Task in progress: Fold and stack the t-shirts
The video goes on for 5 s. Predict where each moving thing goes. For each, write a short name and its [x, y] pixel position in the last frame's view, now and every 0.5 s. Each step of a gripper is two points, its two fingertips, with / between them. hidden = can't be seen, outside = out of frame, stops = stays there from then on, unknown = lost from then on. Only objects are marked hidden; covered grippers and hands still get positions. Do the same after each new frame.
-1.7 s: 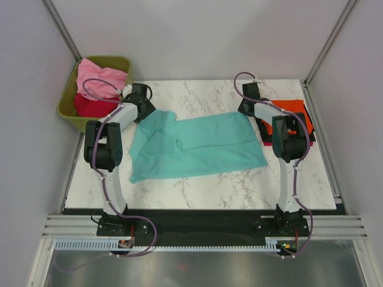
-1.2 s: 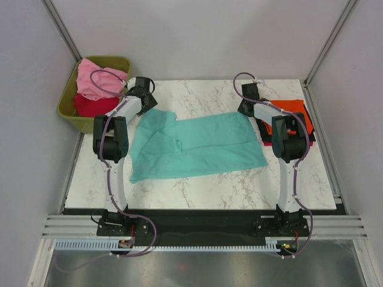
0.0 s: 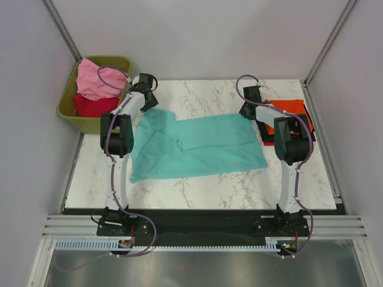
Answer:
teal t-shirt: [195, 146] [195, 146] [195, 146] [195, 146] [194, 143] [193, 139] [192, 138] [192, 141] [193, 145] [195, 150] [195, 151]
robot's left gripper: [146, 110]/[153, 106] [143, 108]/[155, 103] [143, 106]/[155, 100] [147, 113]/[155, 110] [154, 104]/[154, 104] [153, 102]/[153, 102] [152, 95]/[152, 95] [148, 102]/[148, 102] [147, 117]/[147, 117] [142, 126]/[142, 126] [138, 142]/[138, 142]
robot's right gripper: [246, 114]/[246, 114] [246, 114]/[246, 114] [246, 114]/[246, 114] [246, 114]/[246, 114] [248, 116]/[248, 116] [250, 115]/[250, 115] [250, 113]/[250, 113] [253, 114]/[253, 114] [256, 124]/[256, 124] [256, 132]/[256, 132] [257, 143]/[260, 144]

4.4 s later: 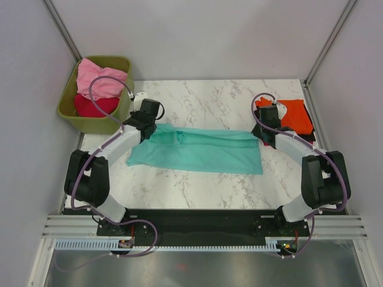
teal t-shirt: [195, 150] [195, 151] [196, 152] [196, 152] [196, 152] [196, 152] [196, 153] [199, 154] [188, 146] stops
robot's left gripper: [143, 124]/[143, 124] [138, 138]/[138, 138] [128, 152]/[140, 145] [144, 143]/[148, 141] [150, 154]/[151, 153] [143, 157]/[149, 152] [144, 166]/[151, 159] [156, 139]/[160, 135] [179, 103]/[184, 100] [172, 111]/[187, 105] [160, 147]/[175, 140]
robot's right gripper: [256, 131]/[256, 131] [257, 142]/[258, 142] [253, 138]/[261, 142] [232, 141]/[237, 142] [235, 144]/[240, 145] [241, 144]/[248, 146] [242, 148]/[249, 150] [235, 167]/[242, 169] [190, 191]/[205, 189] [202, 157]/[213, 157] [200, 158]/[212, 159]

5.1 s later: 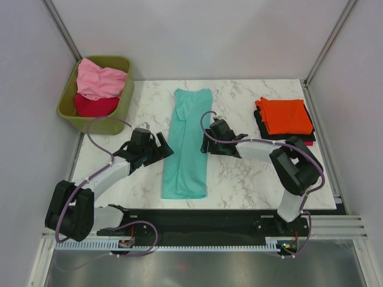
teal t-shirt: [188, 145] [189, 141] [189, 138] [189, 138] [189, 138] [189, 138] [189, 138] [189, 139] [190, 140] [190, 133] [191, 124]
robot's left gripper: [157, 158]/[172, 152] [159, 158]/[173, 152] [162, 157]/[176, 152] [160, 167]/[172, 162] [158, 180]/[170, 176] [160, 181]/[172, 177] [163, 182]/[172, 179] [165, 185]/[172, 183] [169, 189]/[169, 189] [175, 170]/[175, 170] [172, 145]/[172, 145]
robot's right gripper: [202, 150]/[213, 151] [206, 120]/[210, 122] [203, 111]/[210, 114] [206, 148]/[217, 148] [206, 177]/[215, 177] [207, 184]/[215, 184] [206, 188]/[208, 187] [209, 189]/[209, 189] [211, 189]/[211, 189] [208, 170]/[208, 170] [210, 141]/[210, 141]

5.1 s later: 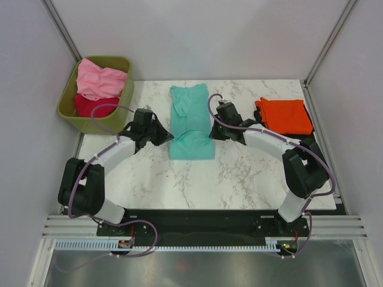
teal t-shirt: [191, 123] [191, 118] [191, 117] [191, 117] [191, 118] [191, 119] [187, 123] [185, 126] stops
robot's left gripper: [173, 137]/[173, 137] [174, 120]/[174, 120] [168, 123]/[179, 112] [167, 142]/[176, 136] [172, 143]/[174, 142] [172, 149]/[172, 149] [167, 153]/[172, 151] [162, 156]/[173, 152] [161, 160]/[171, 156] [159, 164]/[168, 160] [166, 160]/[167, 160]
robot's right gripper: [211, 136]/[211, 136] [209, 121]/[209, 121] [207, 117]/[217, 119] [213, 138]/[223, 140] [207, 141]/[214, 143] [210, 144]/[210, 144] [207, 145]/[214, 146] [206, 151]/[214, 153] [198, 160]/[205, 161] [201, 161]/[202, 161] [201, 162]/[201, 162]

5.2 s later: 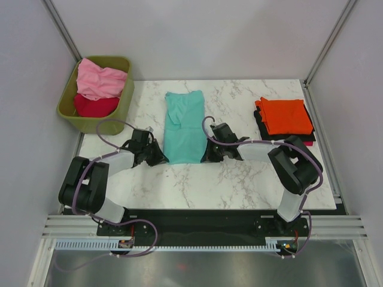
teal t-shirt: [185, 128] [184, 132] [183, 139] [181, 148] [180, 144] [180, 142] [180, 143] [181, 142] [182, 136] [181, 130] [181, 132]
robot's left gripper: [168, 160]/[168, 160] [169, 157]/[169, 157] [170, 164]/[170, 164] [169, 175]/[169, 175] [168, 158]/[168, 158] [162, 145]/[162, 145] [166, 155]/[166, 155] [170, 162]/[170, 162] [168, 145]/[168, 145] [159, 130]/[166, 117] [159, 132]/[168, 119]
robot's right gripper: [202, 161]/[202, 161] [203, 152]/[203, 152] [207, 158]/[207, 158] [209, 163]/[209, 163] [199, 139]/[199, 139] [198, 127]/[198, 127] [206, 136]/[206, 136] [209, 141]/[209, 141] [201, 124]/[201, 124] [181, 102]/[196, 104] [191, 121]/[203, 121]

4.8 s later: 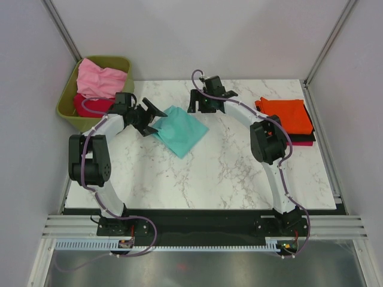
teal t-shirt: [180, 130] [184, 135] [192, 144] [192, 144] [192, 143] [191, 142] [193, 139] [193, 137] stops
robot's left gripper: [157, 130]/[166, 116] [165, 136]/[176, 124] [170, 142]/[181, 135] [169, 135]/[178, 130] [175, 132]/[175, 132] [174, 128]/[174, 128] [172, 124]/[177, 121] [165, 126]/[177, 118] [173, 122]/[177, 120] [176, 128]/[176, 128] [177, 124]/[181, 122]
robot's right gripper: [189, 112]/[202, 112] [201, 134]/[202, 134] [211, 147]/[221, 148] [209, 133]/[217, 133] [210, 129]/[210, 129] [209, 128]/[209, 128] [208, 116]/[208, 116] [210, 118]/[223, 120] [205, 117]/[206, 117] [210, 127]/[210, 127] [210, 121]/[212, 121]

